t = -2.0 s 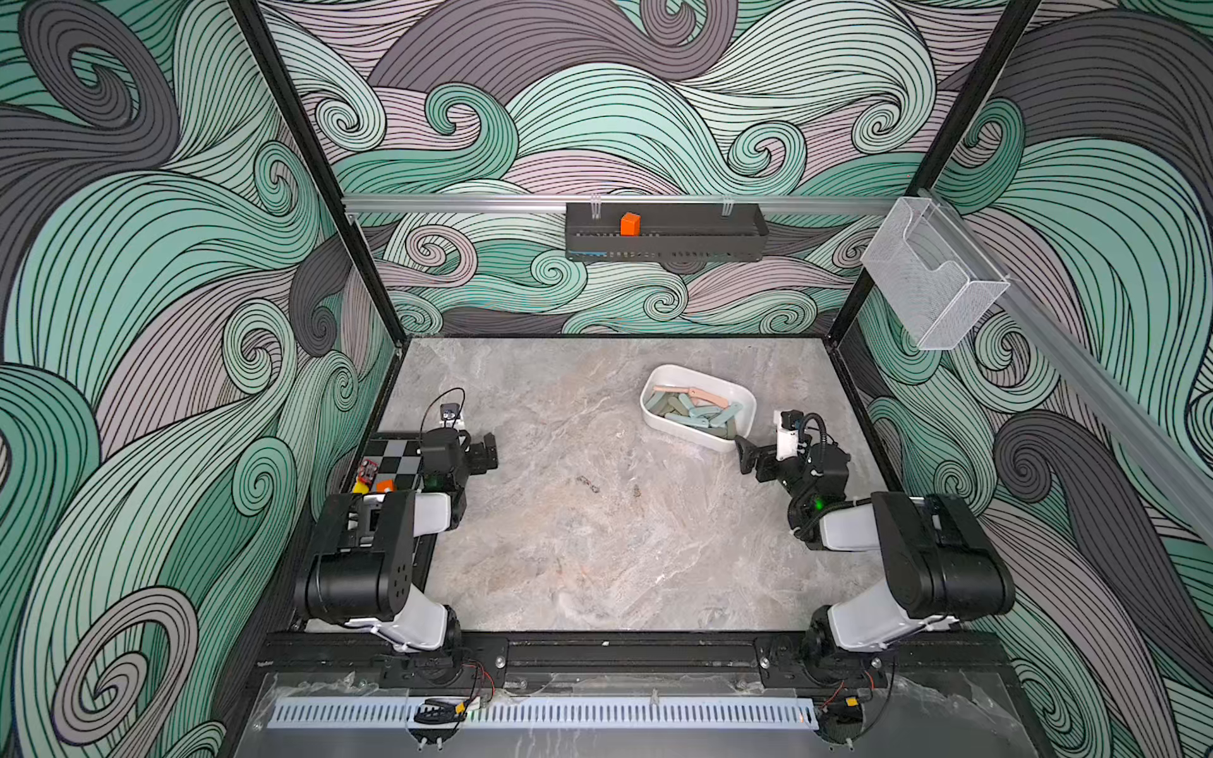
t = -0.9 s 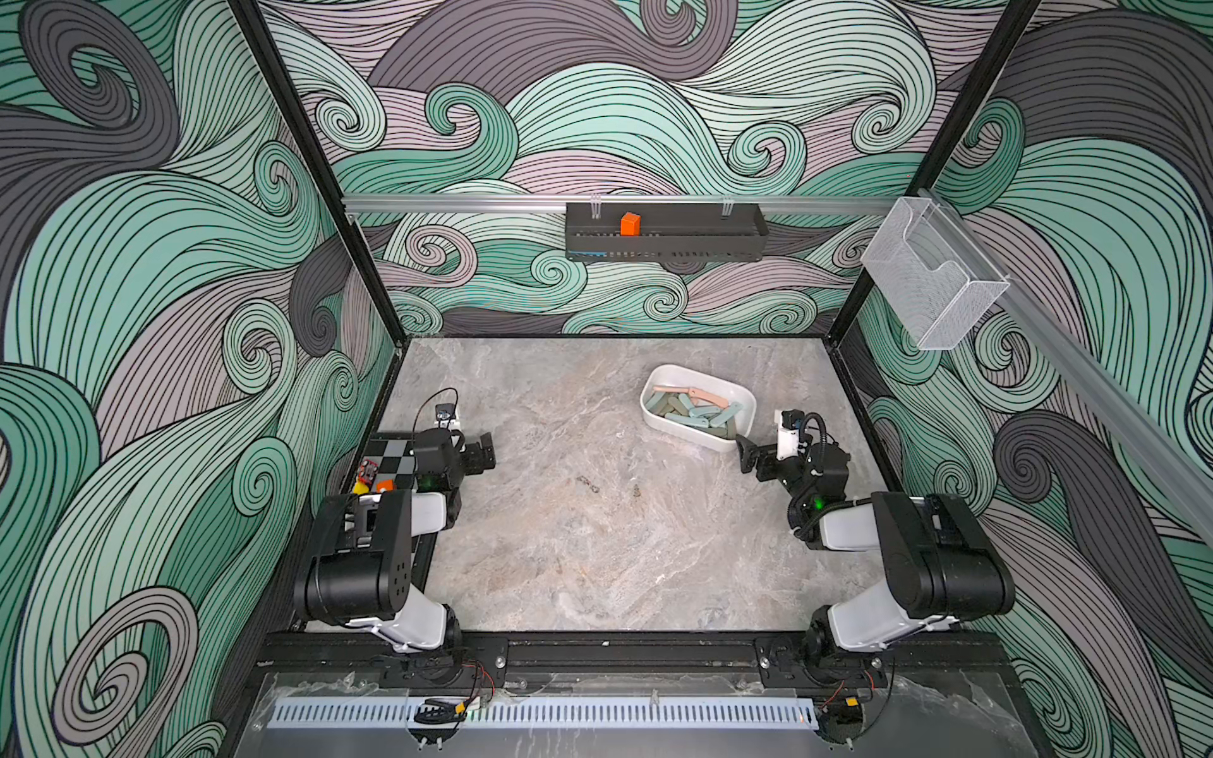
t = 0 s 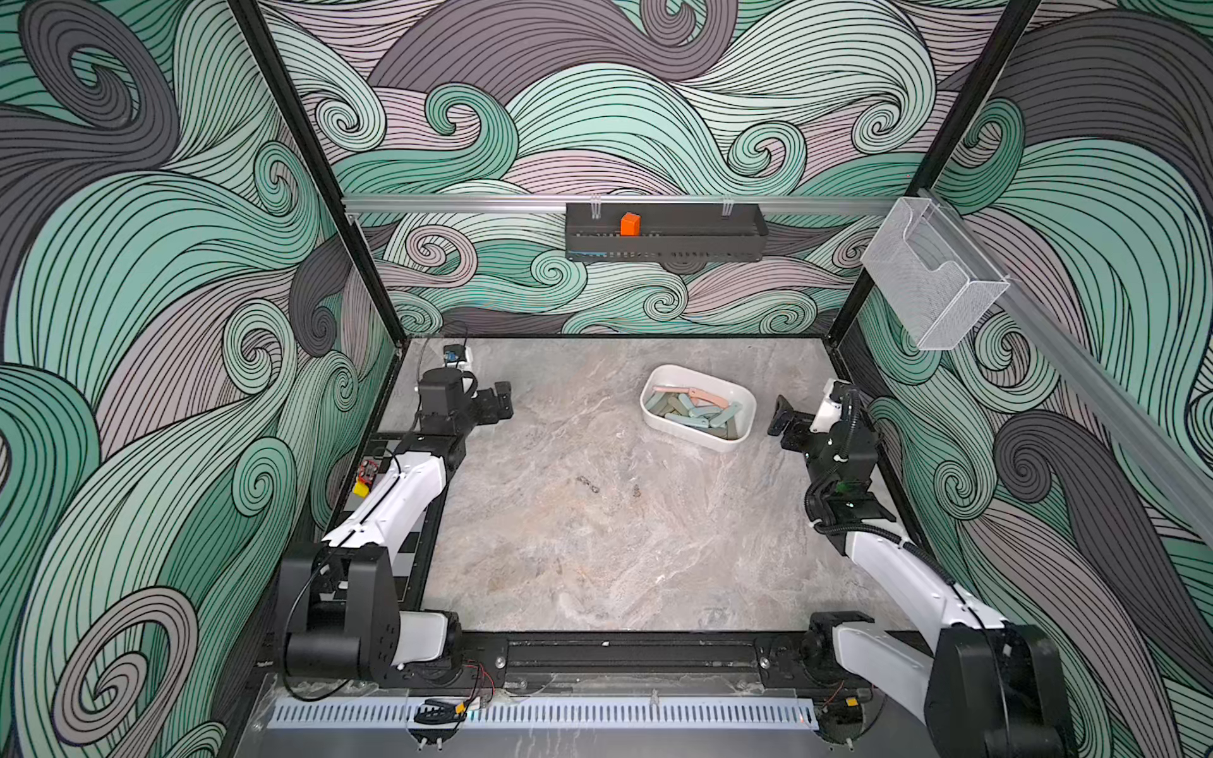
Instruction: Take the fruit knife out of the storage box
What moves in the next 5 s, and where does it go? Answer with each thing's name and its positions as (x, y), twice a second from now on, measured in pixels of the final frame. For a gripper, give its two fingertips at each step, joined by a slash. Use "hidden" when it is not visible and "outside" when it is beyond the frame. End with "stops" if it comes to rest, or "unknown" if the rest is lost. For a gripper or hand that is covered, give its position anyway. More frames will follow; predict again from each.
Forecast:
white storage box: (697, 407) (697, 407) (697, 407) (697, 407) (697, 407) (694, 406) (692, 406) (679, 430) (629, 470) stops
teal fruit knife: (703, 411) (703, 411) (703, 411) (703, 411) (703, 411) (701, 411) (697, 411) (688, 438) (643, 476) stops
olive fruit knife: (675, 406) (675, 406) (675, 406) (675, 406) (674, 406) (673, 406) (669, 406) (656, 426) (605, 470) stops
mint fruit knife: (688, 404) (688, 404) (688, 404) (688, 404) (687, 404) (684, 404) (682, 404) (675, 428) (625, 470) stops
robot's left gripper: (463, 391)/(509, 386) (534, 415)/(570, 407) (601, 405)/(636, 405) (630, 411)/(665, 422) (637, 385)/(660, 392) (630, 389)/(643, 392) (635, 397)/(641, 399) (619, 417)/(623, 418) (566, 467)/(572, 468) (548, 470)/(562, 474) (541, 449)/(571, 460)
robot's right gripper: (778, 397)/(827, 408) (752, 422)/(799, 428) (731, 431)/(776, 432) (730, 438)/(774, 438) (730, 444)/(774, 444) (731, 445)/(775, 445) (731, 445)/(774, 445) (716, 444)/(756, 441) (671, 475)/(705, 464) (653, 484)/(684, 473) (635, 484)/(665, 467)

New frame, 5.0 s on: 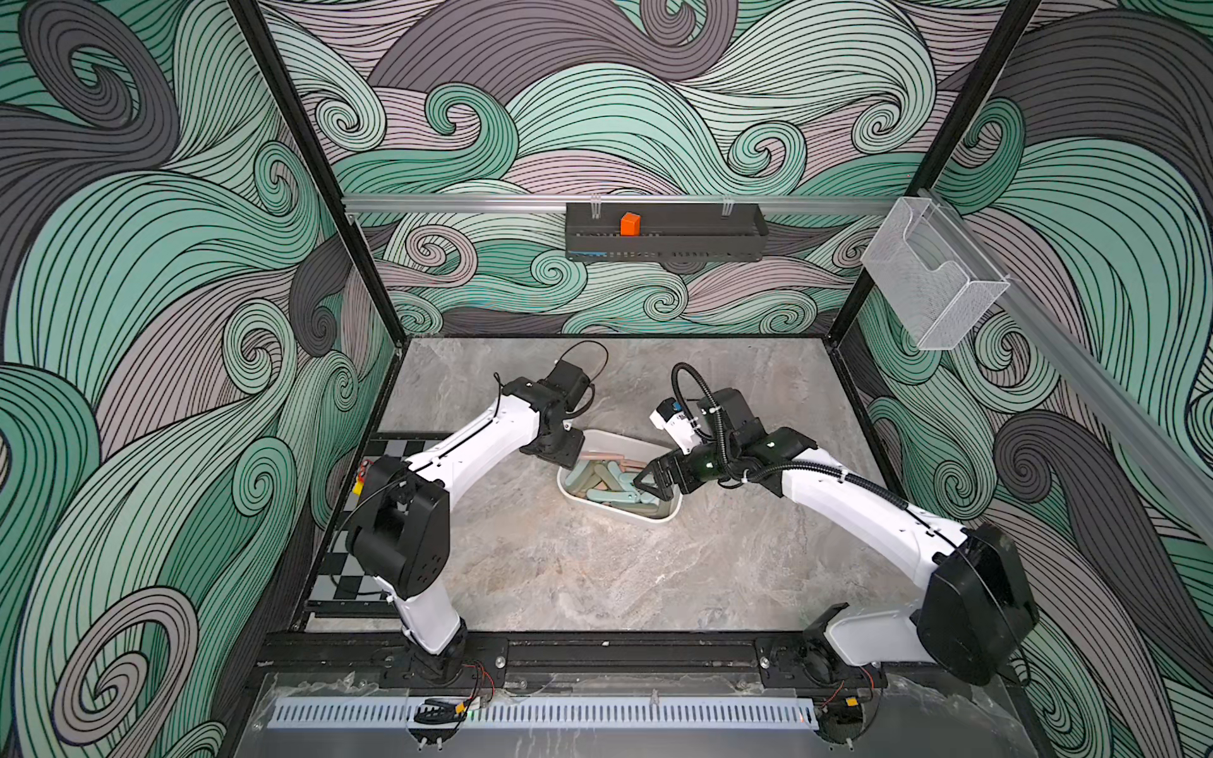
robot's left gripper: (541, 449)/(571, 460) (521, 459)/(568, 474) (524, 470)/(571, 482) stops
robot's right gripper: (635, 484)/(665, 467) (618, 490)/(644, 473) (627, 492)/(647, 479) (625, 489)/(647, 475) (626, 489)/(641, 478) (629, 483)/(637, 477) (623, 486)/(639, 475) (615, 482)/(634, 467) (612, 481)/(625, 470) (620, 477)/(627, 471) (623, 469)/(631, 463)

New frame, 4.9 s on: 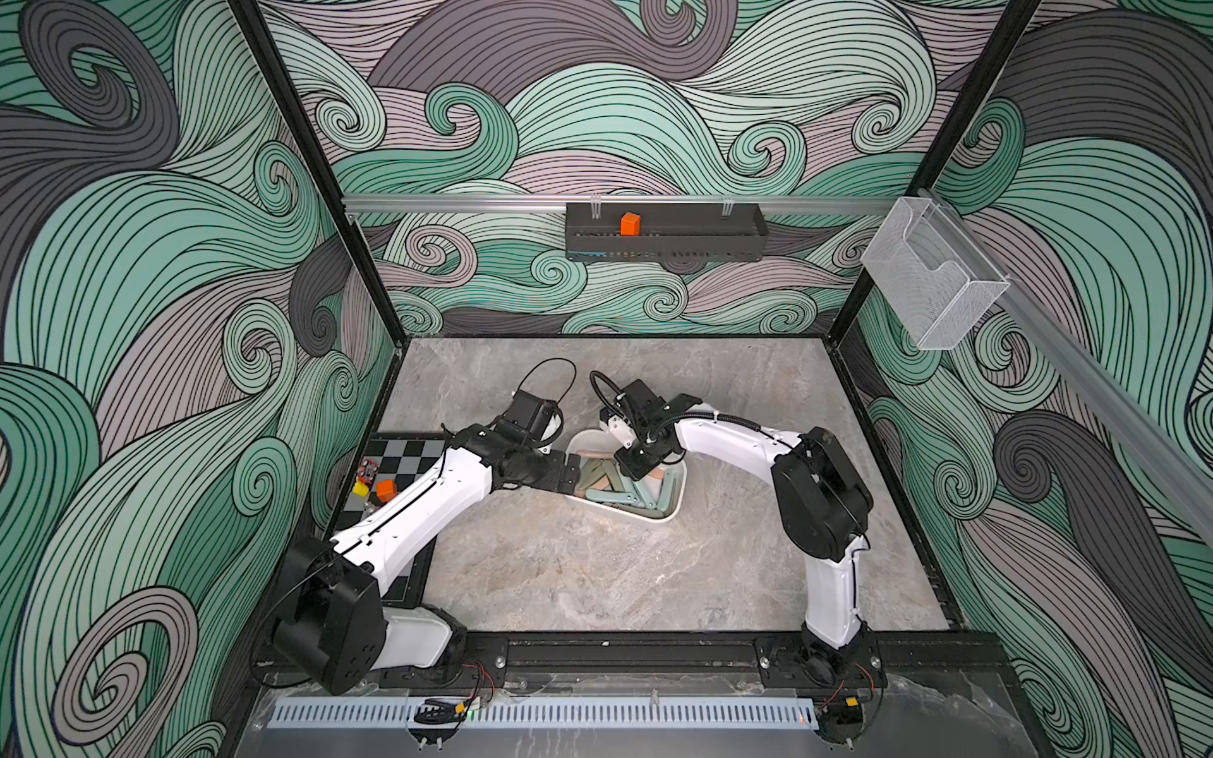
teal fruit knife: (643, 487) (650, 467) (662, 442) (675, 423) (675, 423) (675, 423) (679, 420) (703, 422) (718, 425) (730, 428) (743, 431)
robot's left gripper: (531, 470)/(577, 478) (533, 466)/(579, 474) (547, 456)/(592, 463) (581, 440)/(622, 443) (583, 444)/(623, 447) (580, 446)/(620, 449) (572, 443)/(611, 443) (572, 445)/(610, 445) (575, 445)/(613, 444) (568, 443)/(608, 444) (543, 441)/(586, 443)
robot's right gripper: (624, 473)/(631, 467) (624, 449)/(633, 443) (660, 418)/(671, 413) (718, 409)/(735, 408) (668, 416)/(696, 411) (659, 408)/(683, 402) (668, 418)/(683, 413) (691, 417)/(699, 415) (739, 430)/(750, 429) (731, 407)/(773, 402) (672, 420)/(714, 411)

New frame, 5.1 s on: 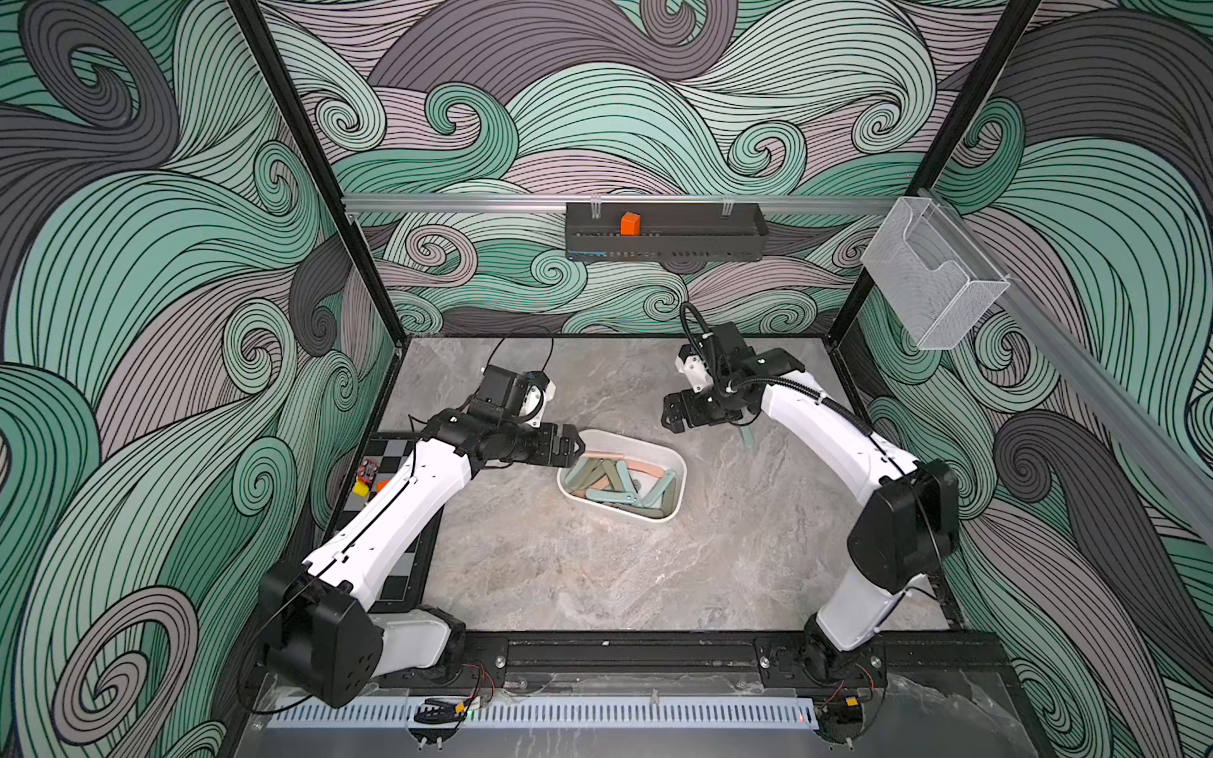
olive fruit knife: (601, 476) (601, 476) (601, 476) (603, 478) (613, 482) (620, 481) (625, 478) (639, 463) (669, 431) (718, 415) (724, 426)
robot's left gripper: (538, 446)/(582, 449) (518, 487)/(563, 487) (517, 492)/(561, 489) (518, 491)/(561, 488) (519, 492)/(562, 488) (523, 496)/(565, 492) (532, 485)/(573, 481) (543, 471)/(583, 469) (550, 460)/(590, 458) (579, 444)/(617, 441) (589, 446)/(626, 444)
robot's right gripper: (663, 424)/(702, 417) (613, 485)/(638, 475) (599, 480)/(618, 471) (598, 476)/(617, 466) (611, 474)/(622, 469) (613, 472)/(623, 467) (617, 470)/(627, 466) (620, 452)/(630, 448) (644, 423)/(654, 420) (714, 404)/(725, 403) (718, 419)/(728, 418)

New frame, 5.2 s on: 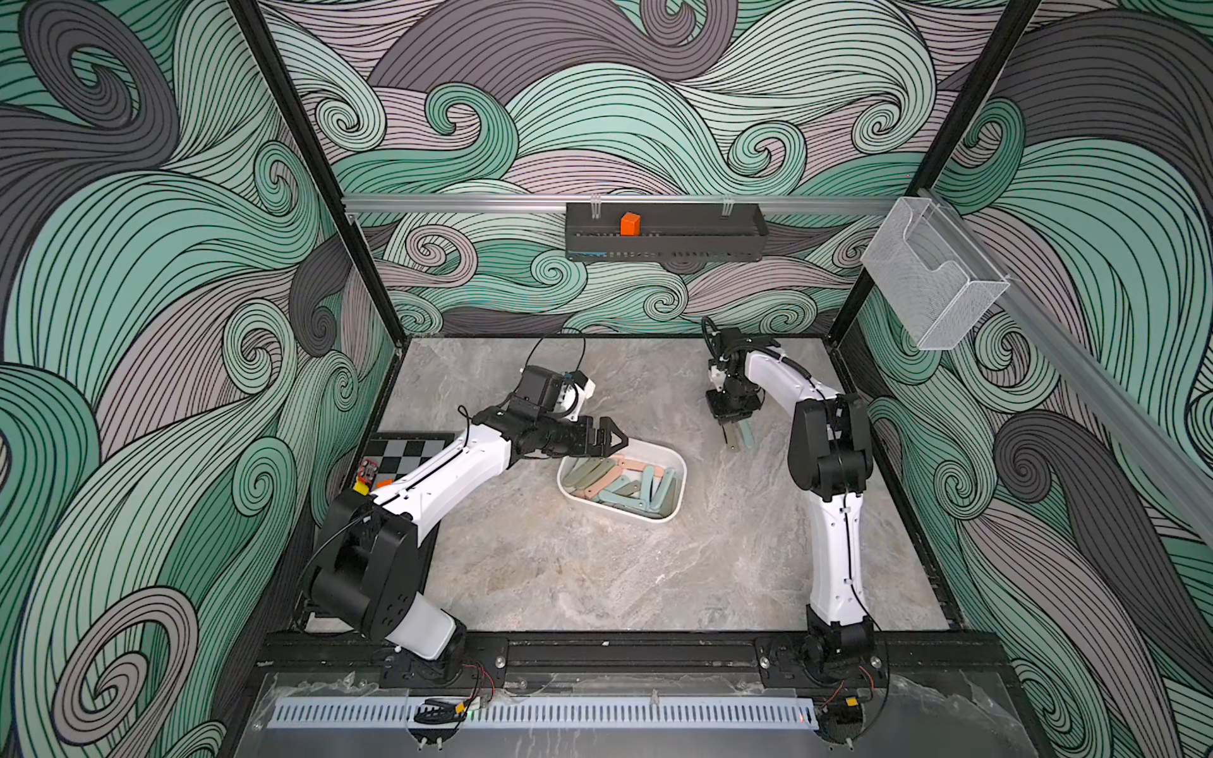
mint fruit knife: (646, 485) (646, 485) (646, 485) (646, 485) (646, 485) (644, 486) (643, 487) (641, 486) (642, 479) (665, 441) (701, 434)
robot's left gripper: (590, 445)/(626, 443) (590, 444)/(627, 442) (575, 442)/(614, 445) (558, 463)/(598, 467) (553, 471)/(593, 475) (548, 470)/(590, 474) (548, 470)/(589, 474) (548, 471)/(590, 475) (548, 469)/(589, 473) (568, 447)/(607, 450) (583, 440)/(620, 439)
robot's right gripper: (722, 423)/(733, 421) (722, 418)/(738, 414) (674, 427)/(705, 419) (642, 458)/(678, 451) (630, 479)/(662, 474) (629, 489)/(652, 485) (630, 483)/(642, 480) (631, 479)/(643, 476) (633, 468)/(643, 465) (652, 429)/(664, 426) (700, 415)/(711, 413)

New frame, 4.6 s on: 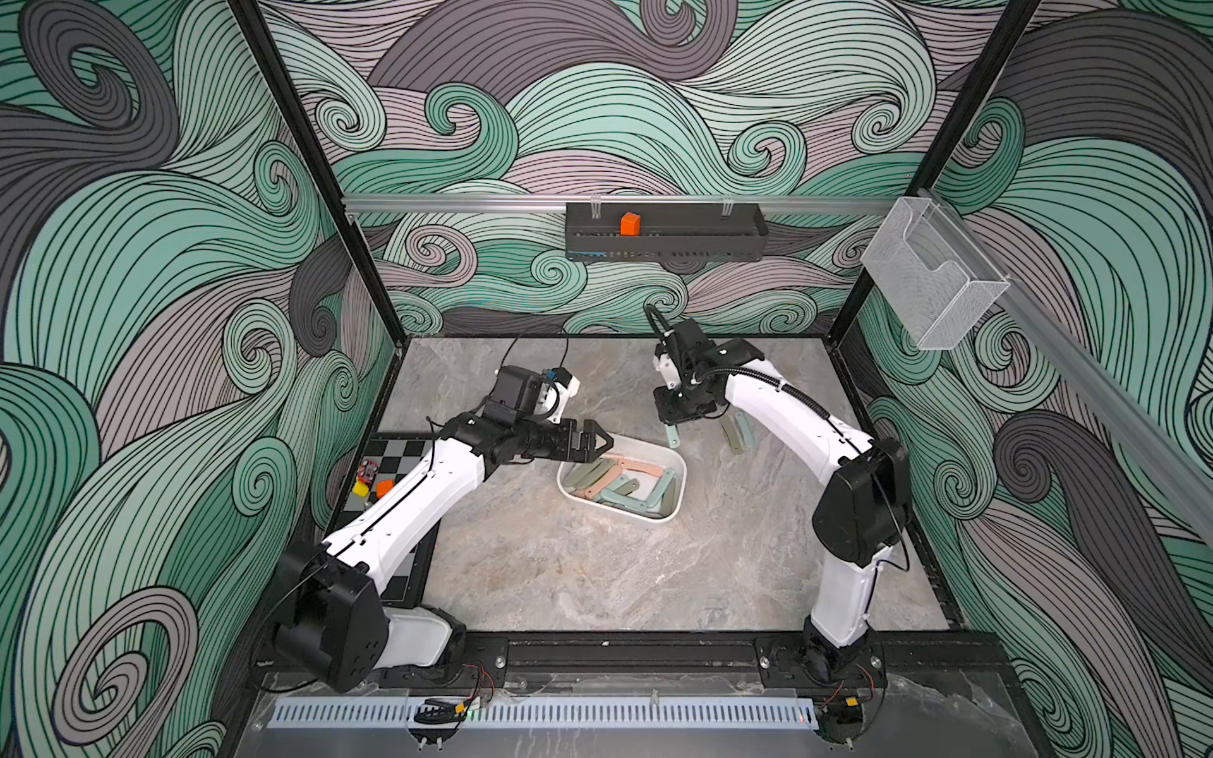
mint fruit knife: (671, 432) (709, 434) (715, 436) (713, 436) (711, 436) (711, 436) (711, 436) hidden hidden hidden (711, 436)
robot's left gripper: (573, 442)/(611, 444) (584, 441)/(620, 441) (585, 439)/(621, 439) (585, 439)/(621, 439) (583, 440)/(619, 440) (553, 436)/(594, 442) (531, 470)/(573, 474) (538, 482)/(578, 483) stops
robot's right gripper: (663, 417)/(675, 415) (701, 424)/(711, 422) (707, 426)/(718, 424) (707, 429)/(720, 426) (704, 421)/(725, 417) (660, 411)/(693, 411) (617, 468)/(650, 458) (619, 484)/(651, 471) (617, 481)/(647, 464) (623, 480)/(640, 471) (630, 466)/(633, 465)

